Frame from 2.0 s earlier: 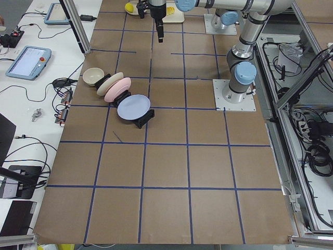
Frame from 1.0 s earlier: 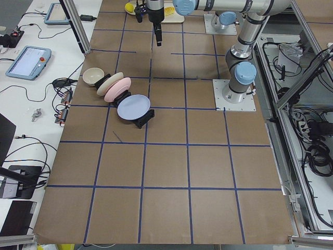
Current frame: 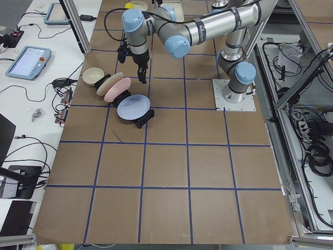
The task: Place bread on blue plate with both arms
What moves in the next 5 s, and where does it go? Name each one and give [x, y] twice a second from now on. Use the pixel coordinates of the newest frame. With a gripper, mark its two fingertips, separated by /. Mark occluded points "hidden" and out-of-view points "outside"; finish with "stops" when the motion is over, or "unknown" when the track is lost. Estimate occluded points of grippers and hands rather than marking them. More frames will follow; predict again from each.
blue plate: [134, 107] [134, 107] [134, 107] [134, 107] [134, 107] [134, 107] [133, 105] [136, 94] [143, 77] [151, 59] [149, 50]
yellow bread roll: hidden [166, 11] [166, 11] [167, 11] [167, 7] [167, 3] hidden hidden hidden hidden hidden
left gripper: [144, 83]/[140, 80] [134, 112]/[130, 110] [127, 123]/[123, 121] [122, 129]/[119, 127] [123, 128]/[121, 126] [124, 127]/[122, 125] [123, 125]/[121, 123] [128, 112]/[126, 111] [136, 91]/[134, 90] [145, 70]/[143, 68] [144, 59]/[143, 57]
right gripper: [155, 7]/[160, 9] [157, 8]/[164, 11] [161, 9]/[166, 12] [163, 9]/[167, 11] [164, 5]/[167, 7] [165, 1]/[167, 3] outside outside outside outside outside

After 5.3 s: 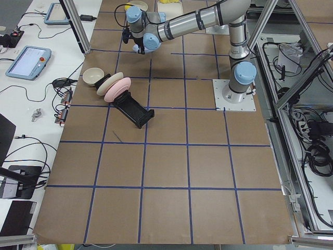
yellow bread roll: [168, 1] [165, 8] [163, 15] [159, 24] [154, 37] [149, 49] [147, 52] stops
left gripper: [142, 54]/[141, 52] [143, 55]/[142, 53] [144, 57]/[143, 54] [146, 55]/[145, 52] [151, 50]/[150, 46] [155, 45]/[154, 41] stops
right gripper: outside outside outside [156, 20]/[157, 24] [150, 30]/[151, 34] [144, 40]/[145, 44] [143, 39]/[144, 43] [146, 36]/[147, 41] [150, 33]/[151, 37] [153, 30]/[155, 34] [153, 30]/[155, 34]

